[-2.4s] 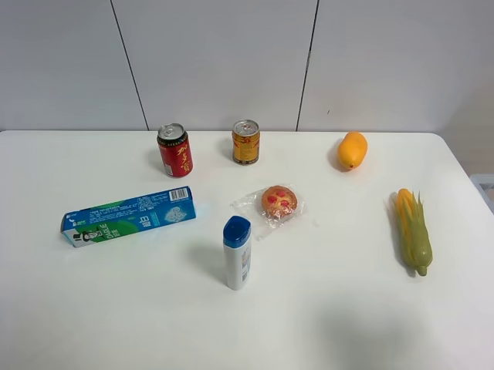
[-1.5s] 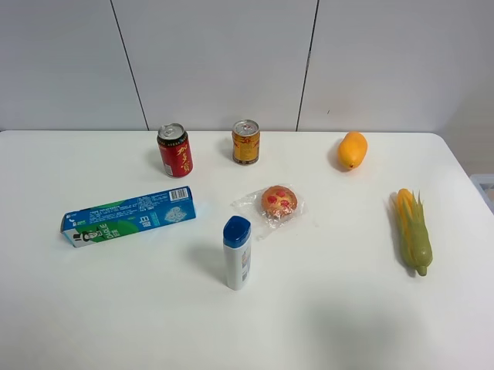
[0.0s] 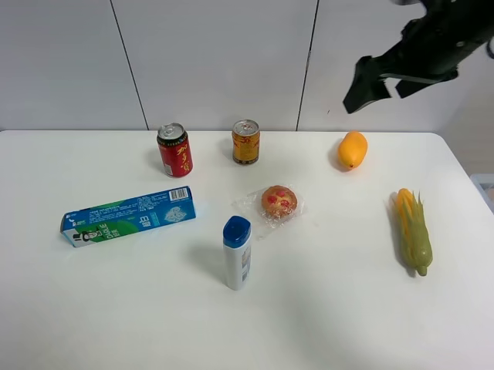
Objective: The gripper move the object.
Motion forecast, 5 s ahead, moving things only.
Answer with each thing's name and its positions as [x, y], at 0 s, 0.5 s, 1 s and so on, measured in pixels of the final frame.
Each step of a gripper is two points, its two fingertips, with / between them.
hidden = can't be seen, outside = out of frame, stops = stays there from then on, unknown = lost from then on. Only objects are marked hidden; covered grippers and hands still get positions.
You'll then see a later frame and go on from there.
plastic-wrapped pastry with red topping: [275, 204] [275, 204] [275, 204] [275, 204] [277, 206] [308, 173] [403, 133] [447, 128] [449, 144] [430, 162] [426, 168]
black robot gripper: [349, 111]/[402, 96] [303, 154]/[352, 137] [256, 197]/[302, 178] [258, 211]/[303, 192] [262, 217]/[299, 200] [299, 181]/[335, 167] [396, 138]/[436, 128] [439, 132]/[478, 125] [441, 145]/[473, 143] [421, 165]/[451, 162] [416, 169]/[447, 167]

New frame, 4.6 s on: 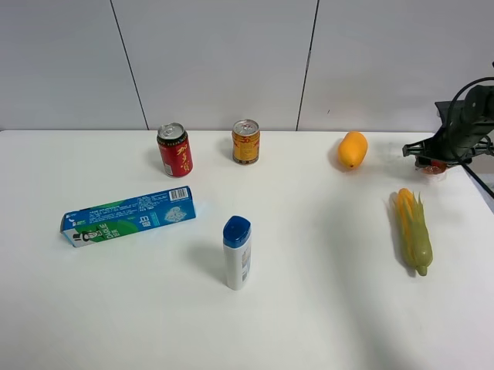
black robot gripper: [419, 166]/[449, 164] [416, 170]/[447, 167] [409, 173]/[452, 171] [427, 160]/[479, 155] [452, 143]/[492, 136] outside outside outside outside outside outside

